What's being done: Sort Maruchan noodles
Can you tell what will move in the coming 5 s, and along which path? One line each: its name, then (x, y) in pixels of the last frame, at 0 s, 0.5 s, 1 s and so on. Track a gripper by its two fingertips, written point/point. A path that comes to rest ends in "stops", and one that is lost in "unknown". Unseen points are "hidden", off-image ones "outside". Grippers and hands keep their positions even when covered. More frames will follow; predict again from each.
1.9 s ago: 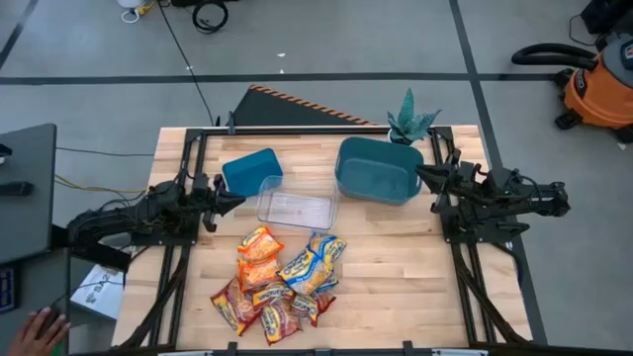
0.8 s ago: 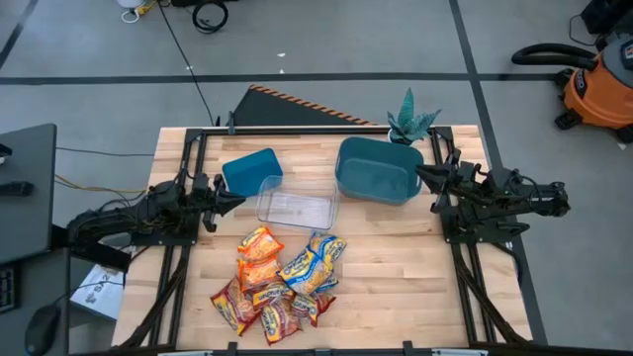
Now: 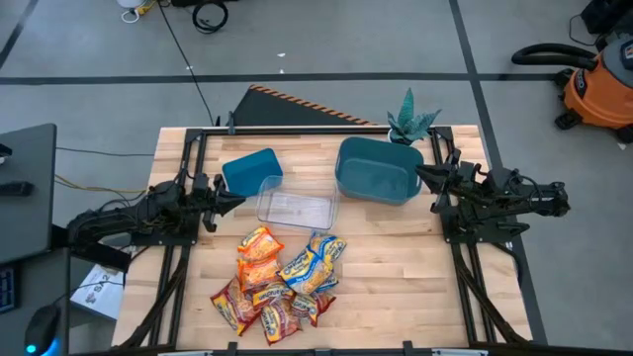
blue noodle packet: (305, 271) (305, 271) (305, 271) (305, 271) (305, 271) (305, 271) (305, 270) (305, 269) (305, 266) (314, 262) (331, 225)
robot's left gripper: (245, 198)/(245, 200) (242, 191)/(241, 192) (234, 189)/(234, 191) stops
robot's right gripper: (415, 170)/(417, 166) (417, 167)/(418, 164) (415, 179)/(414, 175) (361, 198)/(361, 195) (329, 226)/(328, 221) (327, 260)/(326, 247) (334, 277)/(331, 260) (330, 281)/(328, 266) (328, 274)/(327, 269) (327, 259)/(327, 259) (338, 220)/(338, 220)

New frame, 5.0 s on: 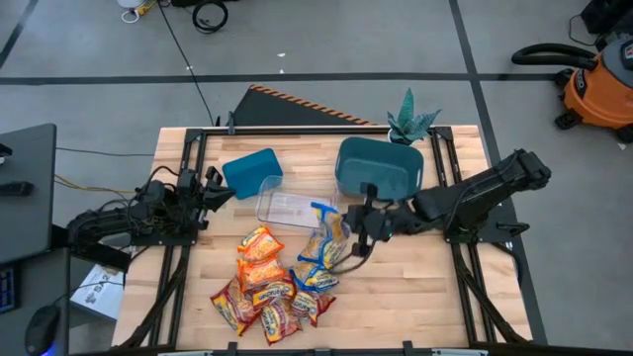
blue noodle packet: (331, 225) (313, 207) stops
robot's right gripper: (338, 220)/(338, 220) (320, 202)/(320, 202) (302, 197)/(302, 197) (319, 205)/(320, 201) (330, 207)/(331, 200) (331, 209)/(332, 202) (323, 208)/(323, 202) (311, 208)/(311, 201) (318, 260)/(315, 252) (328, 283)/(322, 268) (333, 289)/(326, 272)

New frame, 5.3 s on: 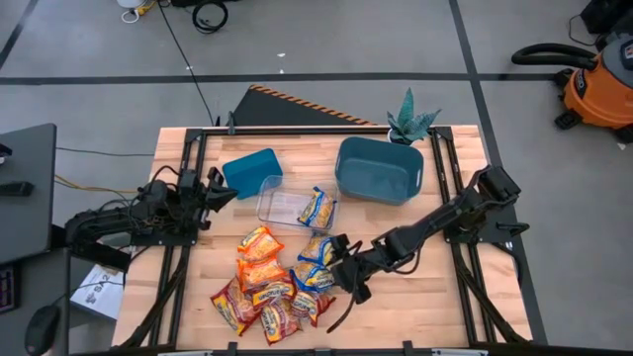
blue noodle packet: (322, 251) (322, 251) (321, 251) (320, 252) (316, 255) (310, 254) (300, 233) (292, 196) (306, 209) (292, 201) (301, 205)
robot's right gripper: (333, 286)/(326, 269) (328, 292)/(320, 276) (333, 283)/(327, 268) (330, 275)/(326, 264) (327, 268)/(327, 268) (321, 253)/(321, 253) (312, 215)/(312, 215) (301, 187)/(301, 187) (319, 197)/(319, 197) (294, 188)/(294, 187) (320, 194)/(320, 193)

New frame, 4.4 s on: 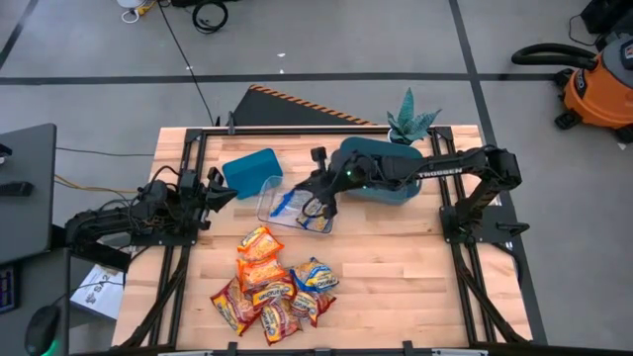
blue noodle packet: (290, 201) (299, 204) (309, 208) stops
blue noodle packet: (314, 277) (314, 277) (314, 277) (314, 277) (314, 277) (314, 277) (314, 277) (316, 277) (320, 277) (321, 263) (318, 230)
robot's right gripper: (296, 187)/(296, 187) (317, 196)/(317, 196) (327, 191)/(326, 190) (325, 195)/(324, 190) (309, 209)/(308, 205) (308, 207)/(308, 201) (310, 275)/(308, 269) (296, 282)/(292, 271) (295, 276)/(292, 268) (299, 268)/(299, 268) (305, 238)/(305, 238)

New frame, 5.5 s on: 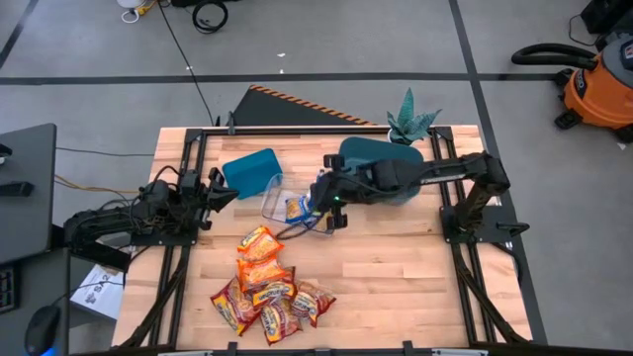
blue noodle packet: (315, 196) (308, 199) (300, 203) (293, 207) stops
robot's left gripper: (239, 192)/(239, 193) (239, 192)/(239, 193) (239, 192)/(239, 193) (239, 192)/(239, 193) (239, 192)/(239, 193) (239, 192)/(239, 193) (238, 184)/(238, 185) (243, 195)/(243, 196) (259, 221)/(257, 226) (253, 245)/(253, 250) (253, 262)/(254, 266)
robot's right gripper: (317, 193)/(317, 193) (314, 200)/(314, 200) (296, 214)/(296, 212) (297, 215)/(295, 206) (326, 232)/(324, 221) (352, 225)/(351, 214) (378, 196)/(378, 185) (391, 184)/(391, 174) (402, 183)/(402, 173) (401, 181)/(403, 171) (407, 172)/(409, 162)

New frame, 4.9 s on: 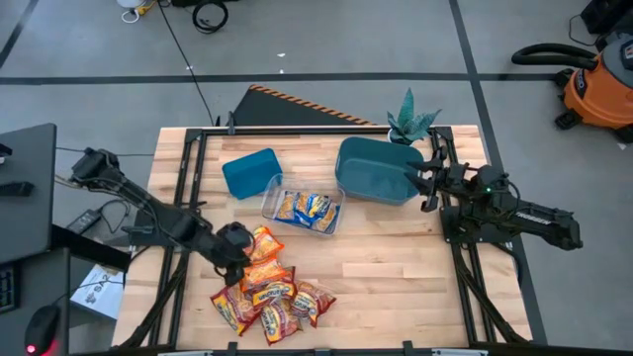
orange noodle packet: (260, 245) (260, 244) (258, 239) (255, 236) (256, 235) (256, 234) (256, 232) (254, 217) (251, 180) (281, 167) (310, 155)
robot's left gripper: (250, 262)/(252, 266) (255, 261)/(257, 266) (247, 259)/(249, 267) (245, 248)/(246, 259) (239, 244)/(241, 258) (244, 242)/(245, 248) (243, 245)/(243, 245) (238, 215)/(238, 215) (236, 176)/(236, 176) (258, 158)/(259, 159) (293, 142)/(294, 143)

